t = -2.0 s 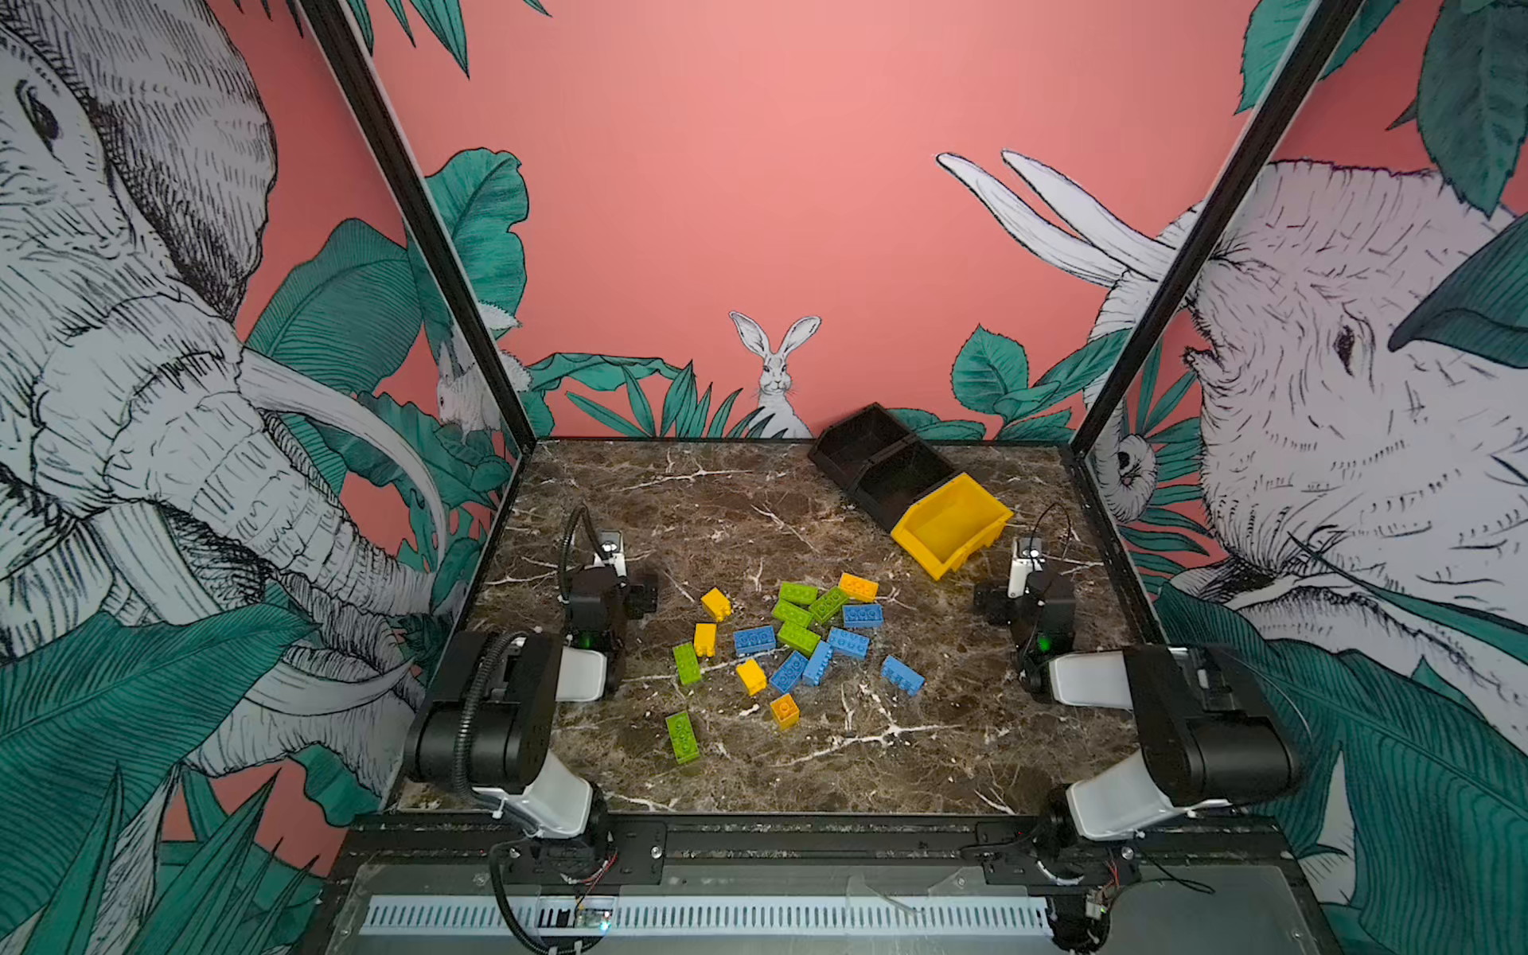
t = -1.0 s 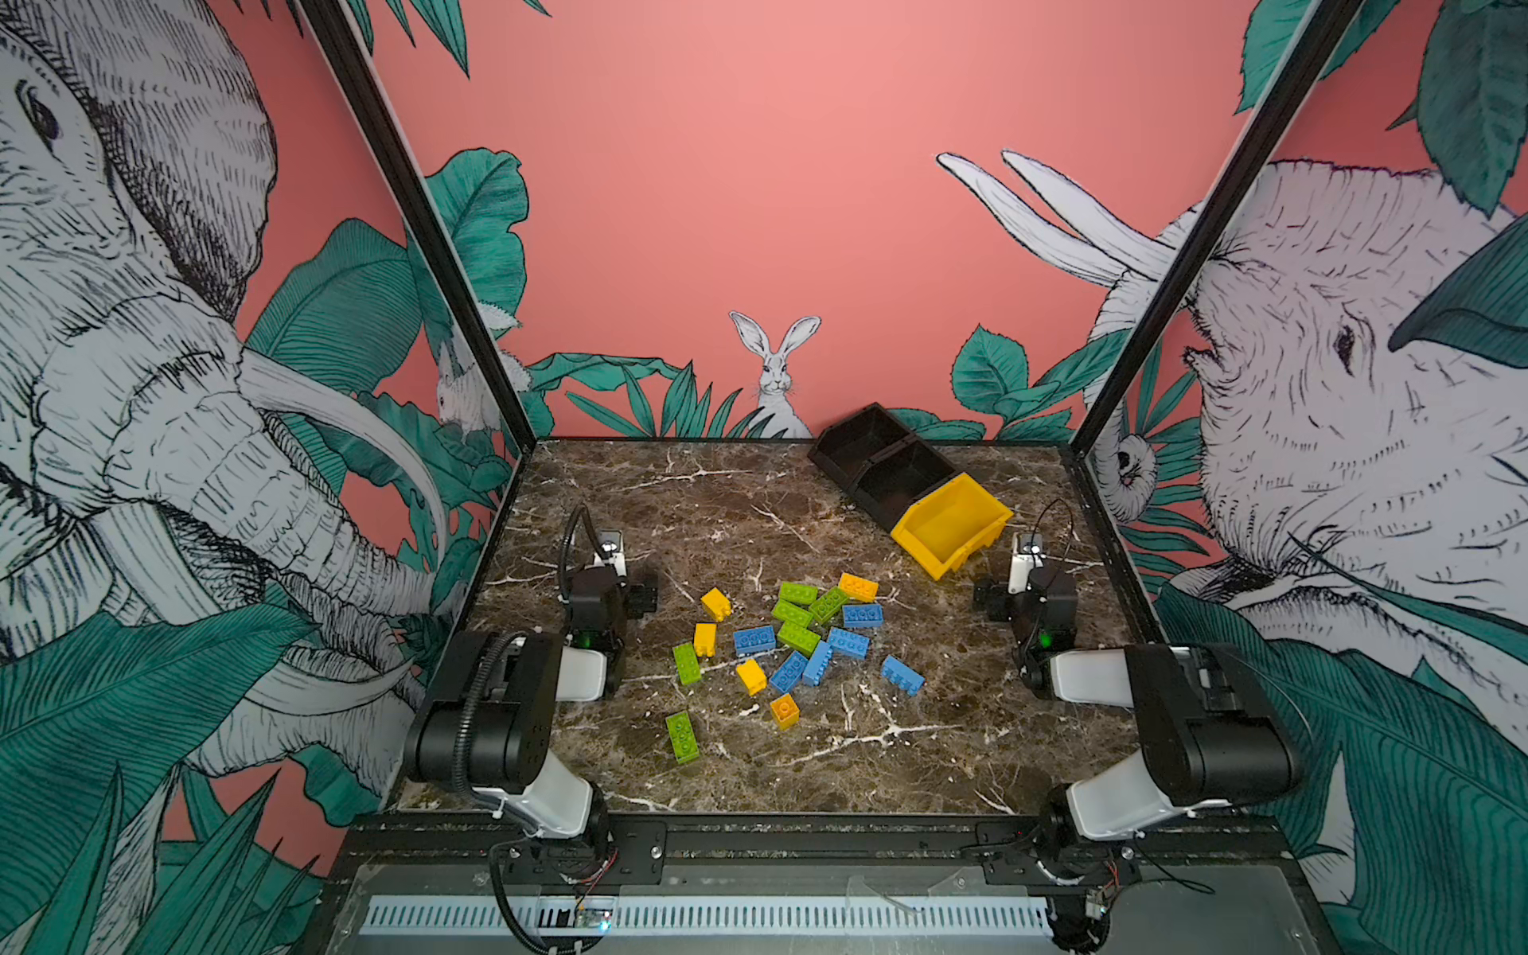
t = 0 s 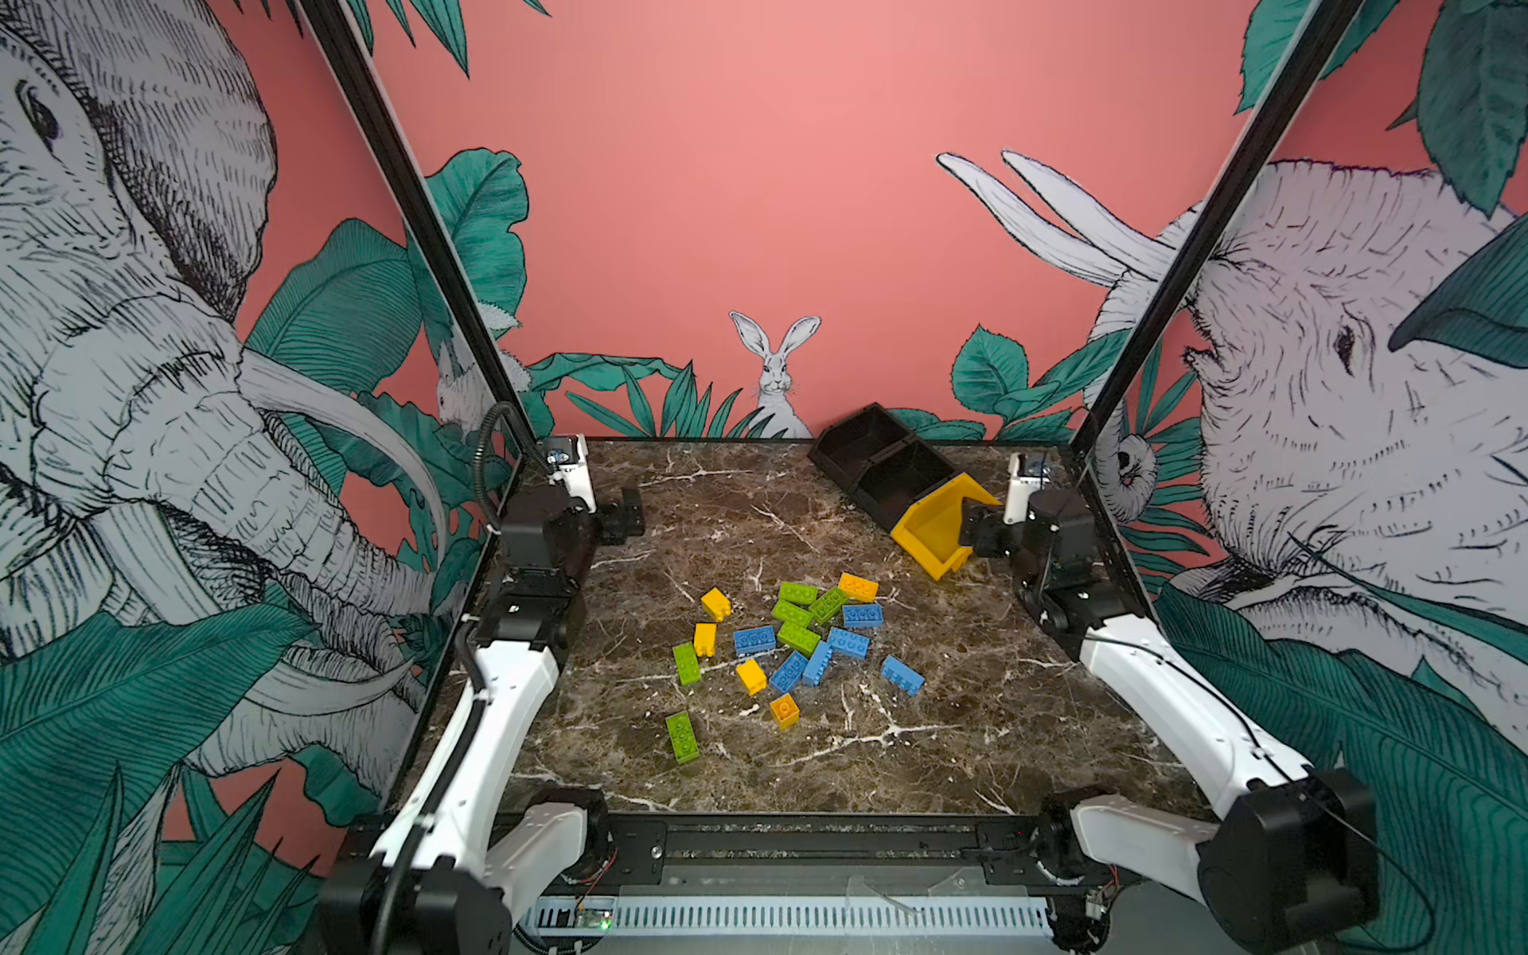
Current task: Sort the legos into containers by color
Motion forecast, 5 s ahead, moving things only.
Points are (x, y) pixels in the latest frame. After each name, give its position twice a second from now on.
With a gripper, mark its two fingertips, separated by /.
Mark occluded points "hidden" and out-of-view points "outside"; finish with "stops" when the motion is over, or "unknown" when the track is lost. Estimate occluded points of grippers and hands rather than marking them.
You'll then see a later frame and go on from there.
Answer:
black bin: (859, 446) (859, 446) (859, 446) (842, 458) (829, 497) (826, 516) stops
black bin: (902, 482) (902, 482) (902, 482) (897, 482) (892, 507) (891, 522) stops
blue lego brick: (902, 676) (902, 676) (902, 676) (902, 676) (902, 676) (902, 676) (902, 676) hidden hidden hidden (914, 636)
robot's left gripper: (570, 481)/(637, 480) (610, 557)/(672, 566) (612, 564)/(673, 574) (605, 565)/(668, 574) (605, 564)/(668, 573) (608, 564)/(670, 574) (620, 559)/(680, 571) (645, 528)/(699, 540) (631, 550)/(688, 558) stops
robot's right gripper: (965, 499)/(1018, 502) (894, 507)/(939, 511) (889, 497)/(927, 503) (902, 503)/(920, 506) (915, 528)/(925, 529) (913, 546)/(934, 546) (927, 544)/(962, 542) (884, 655)/(914, 640) (875, 677)/(901, 663) (891, 670)/(903, 665) (904, 625)/(914, 623)

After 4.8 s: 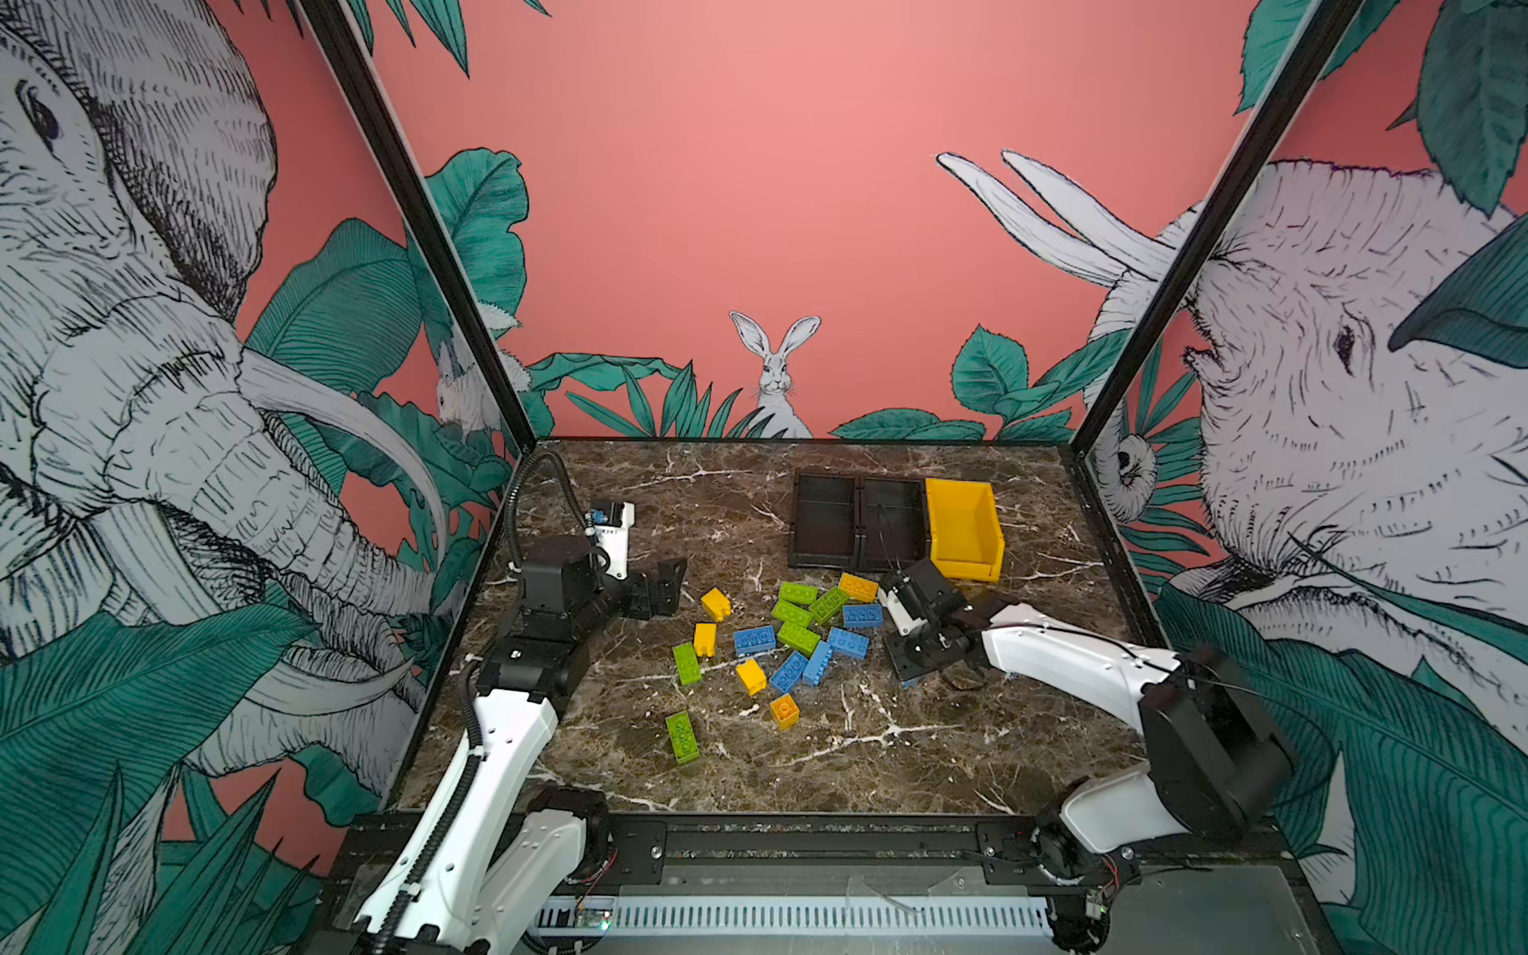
blue lego brick: (902, 666) (930, 592) (952, 533) (948, 537) hidden (948, 537) stops
robot's right gripper: (891, 657)/(900, 654) (951, 569)/(960, 569) (948, 522)/(957, 523) (943, 515)/(970, 517) (877, 587)/(914, 585) (844, 604)/(883, 599) (839, 610)/(878, 604) (833, 613)/(869, 608) (850, 619)/(883, 614) (890, 598)/(923, 598) (959, 530)/(992, 536)

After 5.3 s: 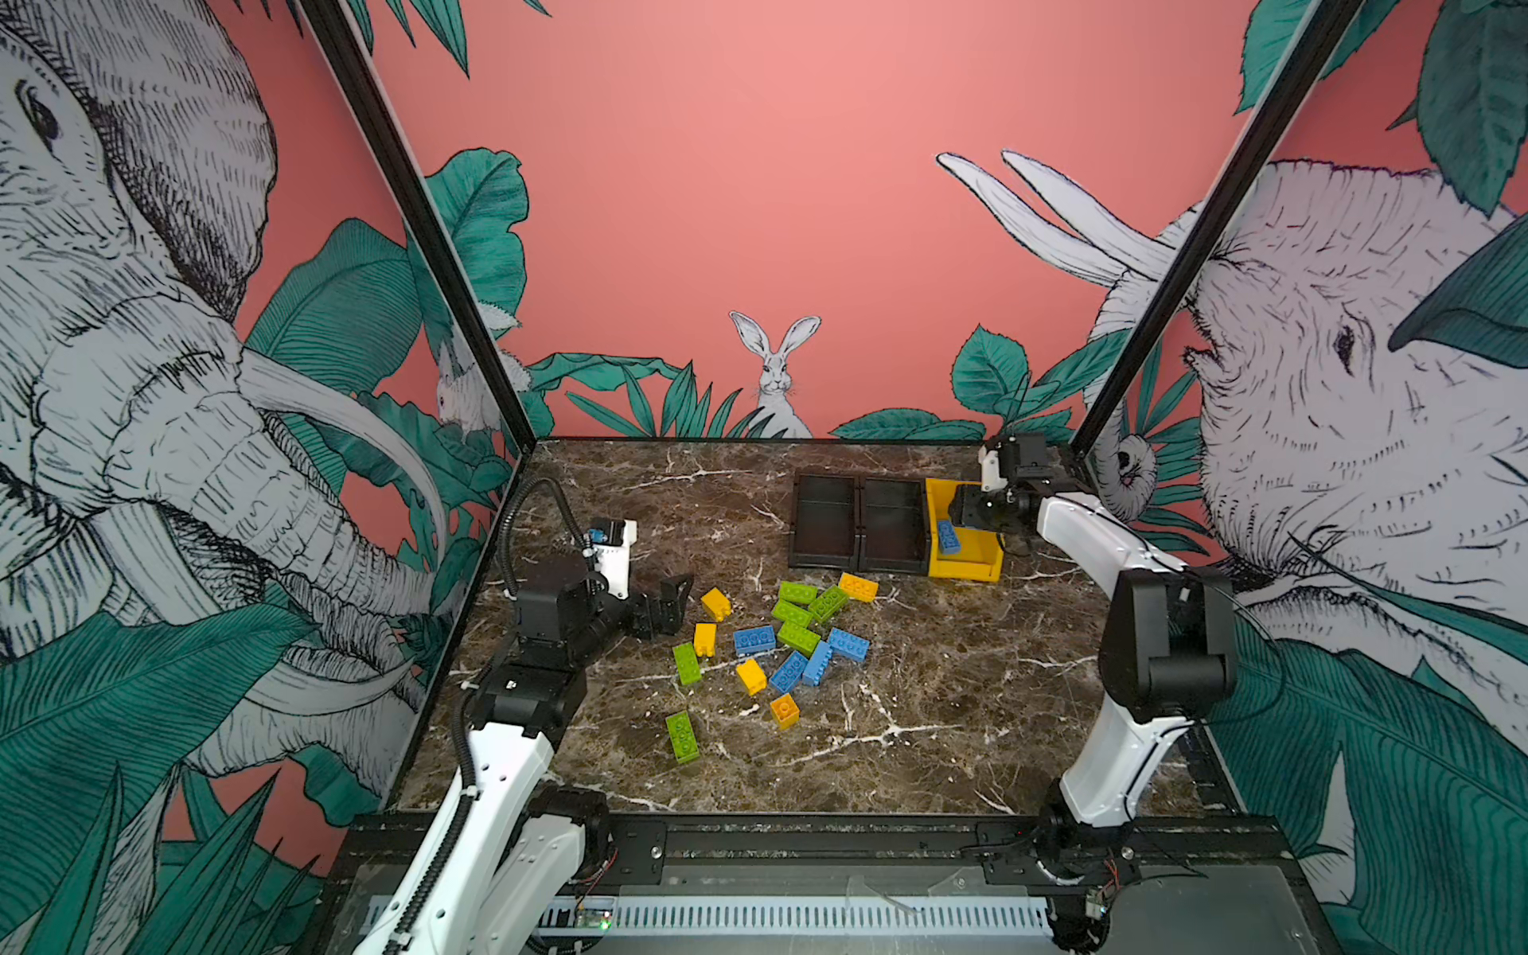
blue lego brick: (848, 642) (848, 642) (848, 642) (848, 642) (848, 641) (850, 635) (948, 563) (956, 533) (962, 513) (960, 518) hidden
robot's left gripper: (636, 569)/(692, 578) (633, 568)/(690, 576) (634, 569)/(691, 577) (636, 569)/(692, 578) (636, 569)/(692, 577) (634, 569)/(691, 577) (652, 568)/(706, 576) (673, 566)/(726, 576) (666, 574)/(720, 582) (657, 578)/(713, 584) (652, 580)/(709, 586)
robot's right gripper: (950, 507)/(981, 511) (942, 496)/(982, 501) (916, 543)/(953, 538) (843, 655)/(869, 632) (841, 655)/(861, 637) (846, 643)/(857, 635) (932, 574)/(945, 572) (955, 525)/(967, 526) (946, 511)/(968, 513) (942, 513)/(972, 514) (879, 592)/(911, 588)

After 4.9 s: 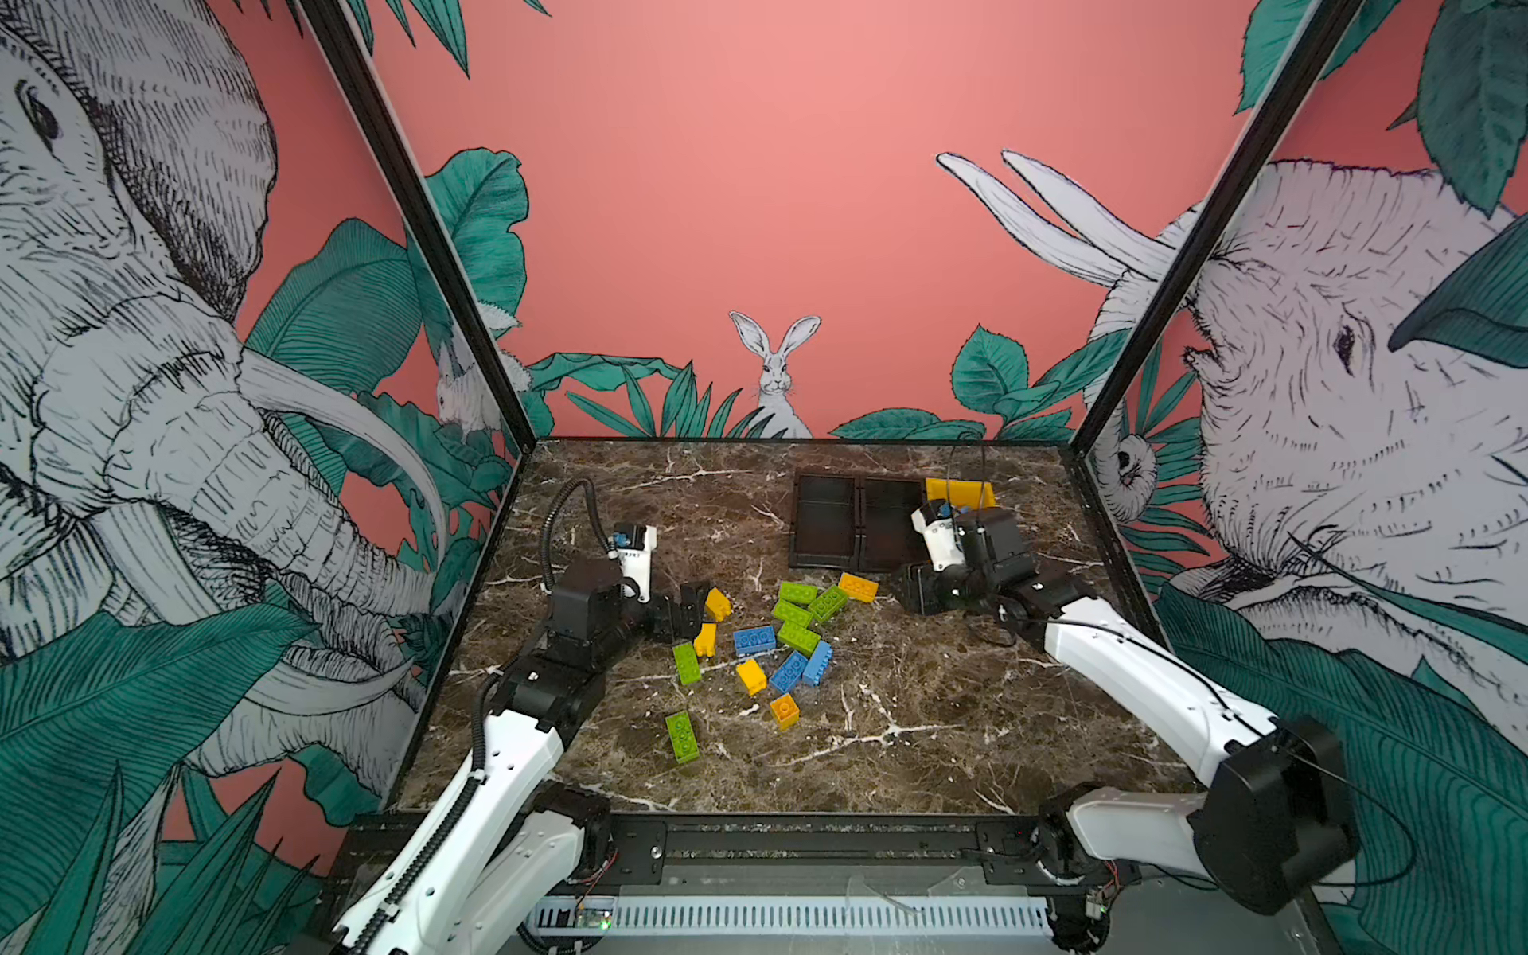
yellow lego brick: (857, 587) (857, 587) (856, 586) (857, 590) (875, 612) hidden hidden hidden (900, 566) (900, 501) (893, 530)
robot's right gripper: (887, 579)/(917, 573) (867, 591)/(895, 592) (859, 578)/(883, 581) (864, 582)/(887, 585) (895, 601)/(926, 601) (862, 609)/(893, 591) (857, 618)/(883, 600) (870, 623)/(883, 615) (886, 586)/(899, 581) (885, 514)/(898, 512) (884, 514)/(907, 512)

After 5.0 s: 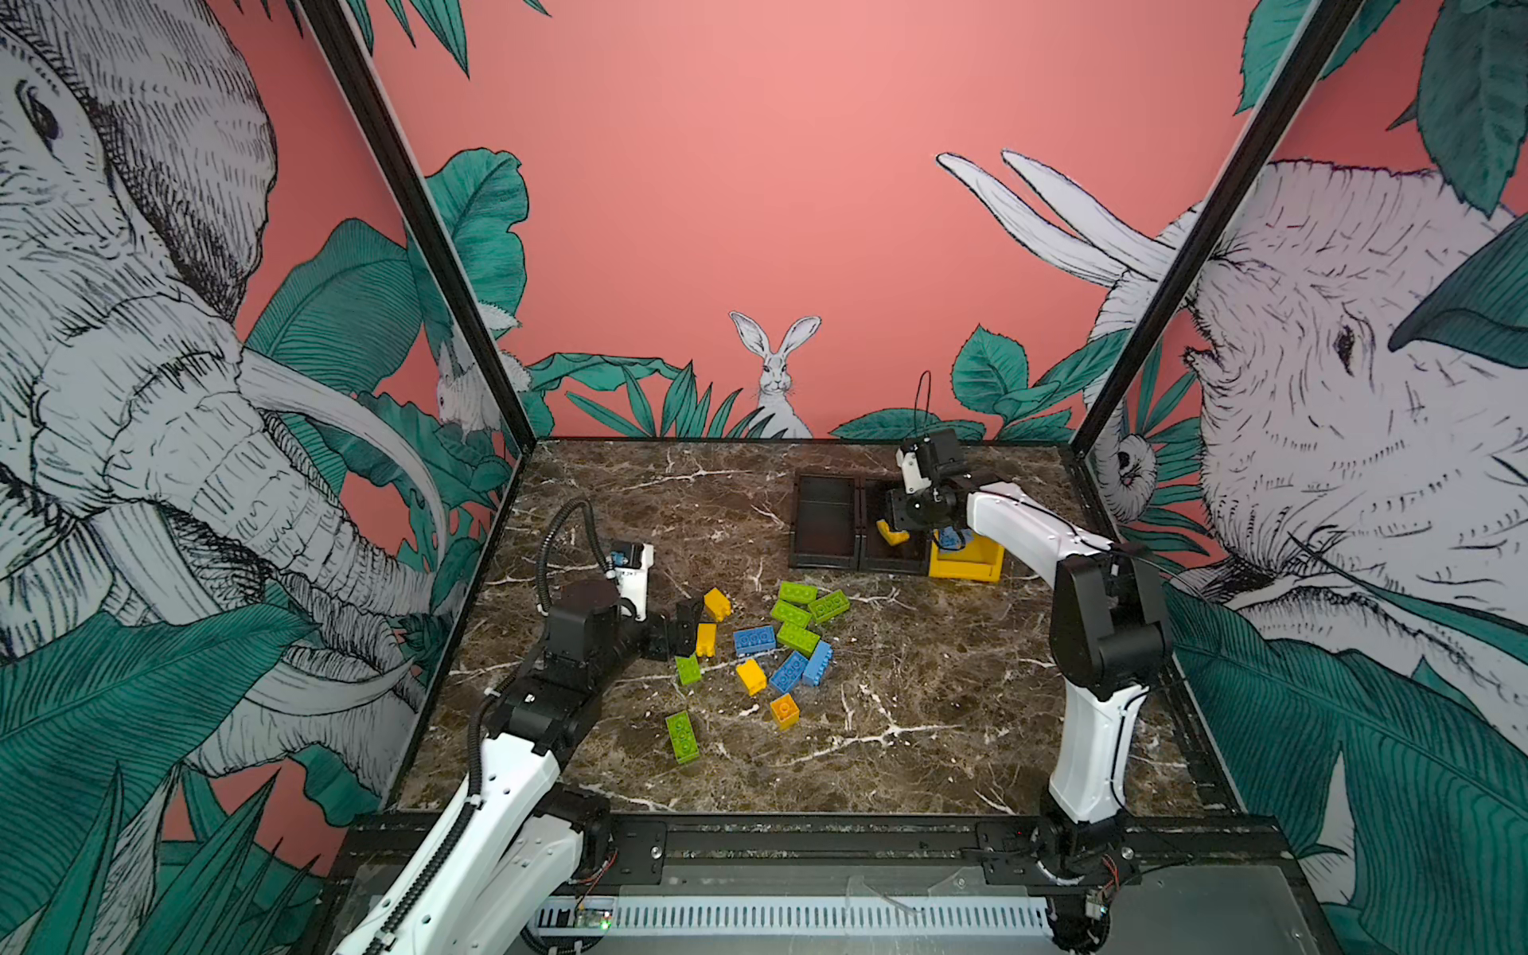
robot's right gripper: (883, 513)/(908, 511) (858, 556)/(891, 547) (812, 603)/(847, 587) (808, 606)/(843, 587) (825, 617)/(862, 597) (832, 608)/(868, 592) (796, 600)/(824, 577) (798, 607)/(820, 589) (818, 617)/(830, 609) (823, 608)/(841, 597) (792, 593)/(816, 576)

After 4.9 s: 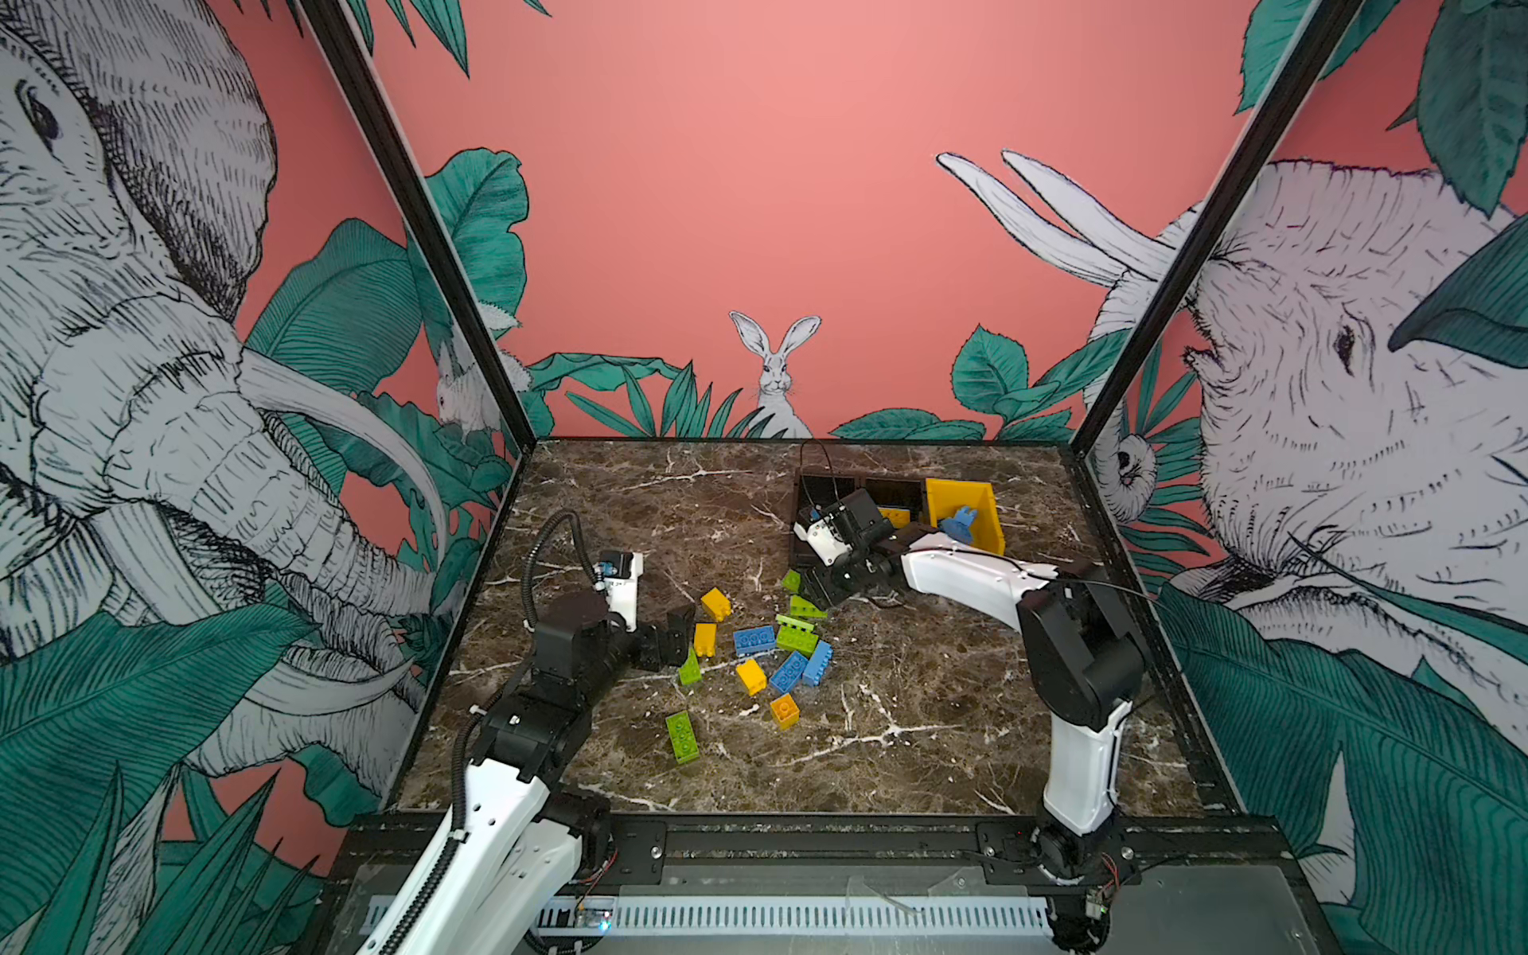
green lego brick: (807, 606) (810, 609) (813, 609) (819, 611) (821, 611) (828, 609) (830, 535) (827, 518) stops
robot's right gripper: (798, 592)/(823, 576) (791, 593)/(812, 578) (827, 614)/(844, 603) (815, 610)/(840, 590) (819, 627)/(837, 604) (833, 623)/(842, 613) (836, 541)/(847, 534) (820, 517)/(837, 510) (821, 536)/(850, 524) (818, 600)/(848, 586) (797, 594)/(826, 577)

